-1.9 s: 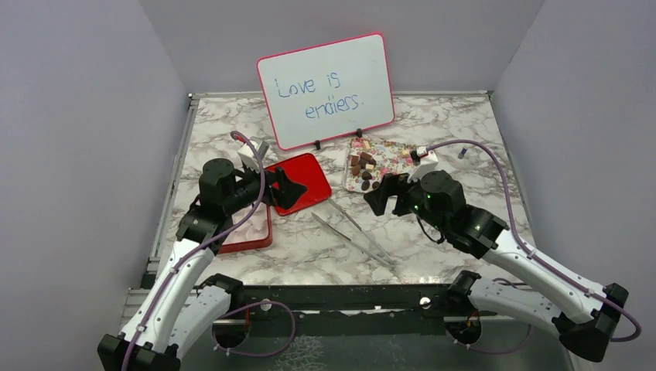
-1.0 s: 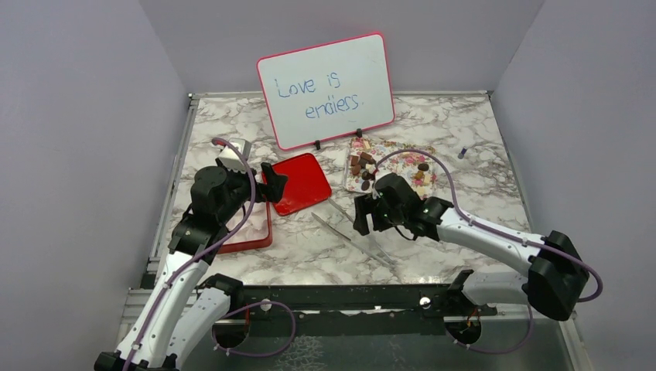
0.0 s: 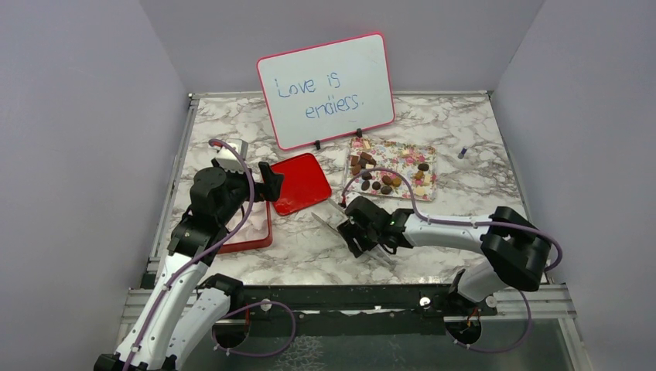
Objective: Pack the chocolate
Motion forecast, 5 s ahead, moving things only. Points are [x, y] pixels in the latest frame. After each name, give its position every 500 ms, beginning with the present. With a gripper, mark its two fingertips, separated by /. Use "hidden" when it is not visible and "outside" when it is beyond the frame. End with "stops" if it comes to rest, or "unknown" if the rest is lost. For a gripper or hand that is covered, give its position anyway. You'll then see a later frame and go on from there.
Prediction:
metal tongs: [356, 237] [355, 238] [356, 241] [356, 240] [353, 231] [355, 219] hidden hidden hidden [378, 199] [378, 199]
robot's left gripper: [253, 170]/[283, 173] [254, 171]/[283, 174] [255, 171]/[285, 175] [257, 172]/[286, 175] [278, 180]/[301, 180] [290, 187]/[311, 188] [273, 178]/[299, 183] [264, 176]/[291, 181] stops
robot's right gripper: [350, 247]/[367, 235] [348, 246]/[361, 237] [350, 251]/[364, 241] [356, 253]/[367, 244] [348, 237]/[359, 229] [347, 221]/[359, 214] [364, 209]/[376, 203] [377, 201]/[388, 197] [378, 203]/[389, 198] [376, 204]/[386, 200] [375, 205]/[383, 201]

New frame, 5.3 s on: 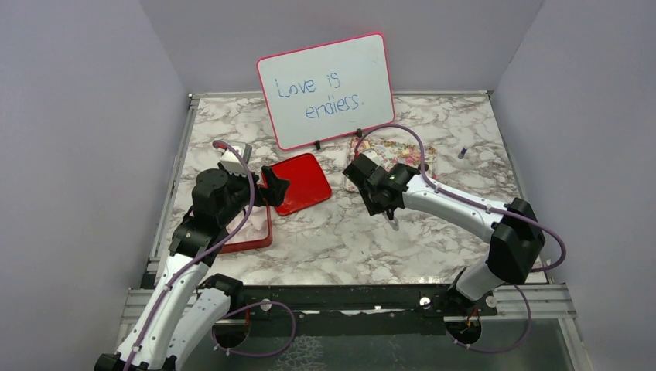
metal tongs: [378, 200] [378, 200] [378, 200] [379, 193] [357, 188] [321, 203] [275, 230] [261, 237] [256, 237] [263, 232] [284, 219]
dark oval chocolate: hidden hidden hidden hidden [317, 164] [284, 186] [231, 223] [217, 237] [215, 240] stops
robot's left gripper: [261, 175]/[289, 180] [259, 175]/[287, 180] [256, 174]/[285, 178] [246, 175]/[277, 177] [220, 156]/[254, 156] [192, 151]/[228, 146] [165, 151]/[203, 139] [147, 156]/[184, 139] [146, 156]/[183, 139] [158, 149]/[193, 133] [192, 143]/[227, 133]
robot's right gripper: [375, 206]/[385, 202] [376, 207]/[385, 203] [377, 206]/[385, 203] [378, 199]/[386, 196] [360, 194]/[368, 190] [322, 200]/[329, 195] [279, 237]/[284, 230] [262, 246]/[266, 239] [260, 245]/[264, 236] [267, 244]/[272, 234] [284, 222]/[291, 213]

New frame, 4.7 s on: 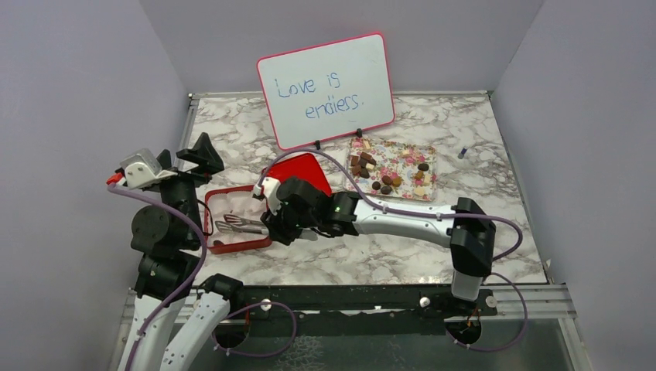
metal tongs: [266, 230] [300, 211] [351, 190] [382, 178] [383, 180] [383, 181] [383, 180] [385, 179] [386, 178] [383, 177] [364, 179]
white chocolate: [370, 167] [370, 167] hidden hidden hidden hidden hidden [369, 167] [369, 166] [362, 165] [334, 166]
robot's left gripper: [169, 147]/[205, 132] [212, 142]/[247, 137] [236, 152]/[268, 153] [245, 160]/[277, 163] [246, 161]/[278, 165] [246, 161]/[278, 166] [245, 162]/[277, 166] [243, 162]/[275, 165] [241, 161]/[274, 165] [237, 161]/[270, 163] [226, 160]/[261, 159]
robot's right gripper: [270, 237]/[276, 227] [299, 213]/[307, 205] [363, 188]/[373, 184] [382, 182]/[393, 179] [382, 183]/[393, 180] [381, 186]/[391, 182] [383, 183]/[391, 181] [385, 182]/[393, 180] [388, 182]/[395, 180] [386, 181]/[393, 179] [363, 181]/[369, 179]

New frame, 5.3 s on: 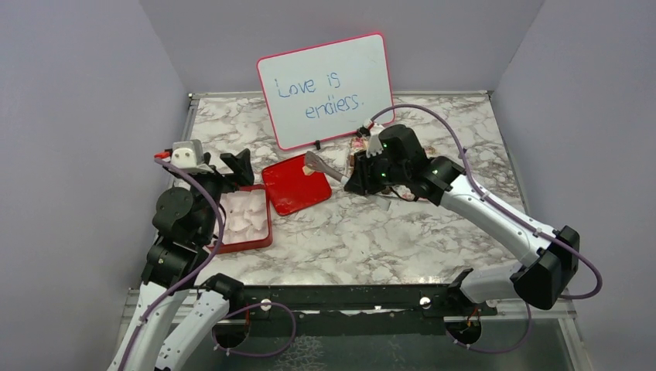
metal tongs: [347, 180] [306, 211] [282, 228] [276, 232] [275, 229] [278, 221] [325, 194] [364, 182] [374, 183] stops
white chocolate: [309, 170] [265, 209] [241, 230] [237, 236] [236, 237] [236, 237] [236, 237] hidden hidden hidden hidden
robot's left gripper: [212, 151]/[248, 148] [206, 149]/[242, 144] [202, 150]/[239, 145] [202, 152]/[239, 148] [203, 152]/[241, 149] [206, 153]/[242, 149] [222, 157]/[256, 155] [239, 162]/[272, 163] stops
robot's right gripper: [346, 187]/[352, 185] [305, 220]/[310, 216] [283, 235]/[287, 230] [278, 239]/[282, 235] [275, 237]/[281, 232] [279, 229]/[286, 223] [321, 197]/[329, 192] [366, 186]/[376, 182] [372, 191]/[382, 188] [367, 194]/[377, 190] [367, 194]/[377, 191]

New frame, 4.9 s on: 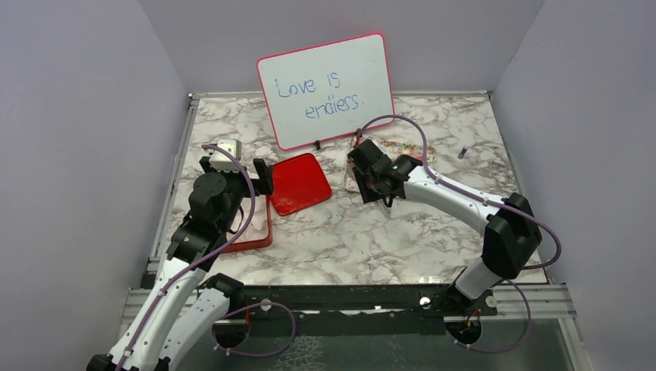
metal tongs: [372, 187] [370, 188] [370, 188] [370, 185] [365, 185] [340, 197] [305, 226] [300, 234] [294, 236] stops
brown milk chocolate: hidden hidden hidden hidden hidden [309, 176] [265, 213] [260, 221] [252, 224] [253, 231] [254, 236]
robot's left gripper: [238, 163]/[271, 164] [238, 163]/[271, 164] [238, 163]/[271, 164] [237, 162]/[270, 164] [235, 162]/[268, 164] [223, 157]/[258, 156] [212, 154]/[248, 151] [212, 156]/[248, 153] stops
robot's right gripper: [367, 195]/[377, 191] [365, 193]/[376, 189] [366, 192]/[375, 189] [368, 189]/[375, 186] [367, 187]/[375, 185] [340, 200]/[347, 197] [308, 231]/[314, 225] [302, 242]/[307, 236] [295, 241]/[301, 235] [296, 249]/[301, 242] [294, 248]/[301, 240]

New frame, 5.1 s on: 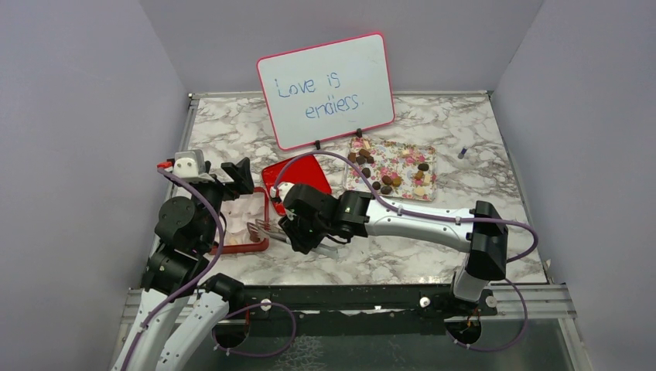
metal tongs: [293, 240] [295, 237] [330, 209] [362, 187] [382, 179] stops
robot's left gripper: [211, 160]/[247, 156] [213, 160]/[248, 157] [226, 162]/[260, 160] [242, 162]/[275, 163] [250, 168]/[281, 171] [249, 168]/[281, 171] [248, 168]/[280, 171] [248, 168]/[280, 171] [248, 168]/[280, 171] [245, 168]/[277, 170] [230, 164]/[264, 164]
robot's right gripper: [294, 248]/[301, 240] [296, 243]/[303, 235] [316, 219]/[324, 212] [369, 184]/[379, 180] [380, 183]/[389, 180] [379, 186]/[389, 182] [381, 189]/[391, 185] [382, 187]/[392, 183] [383, 190]/[392, 186] [386, 187]/[394, 183] [381, 185]/[389, 181]

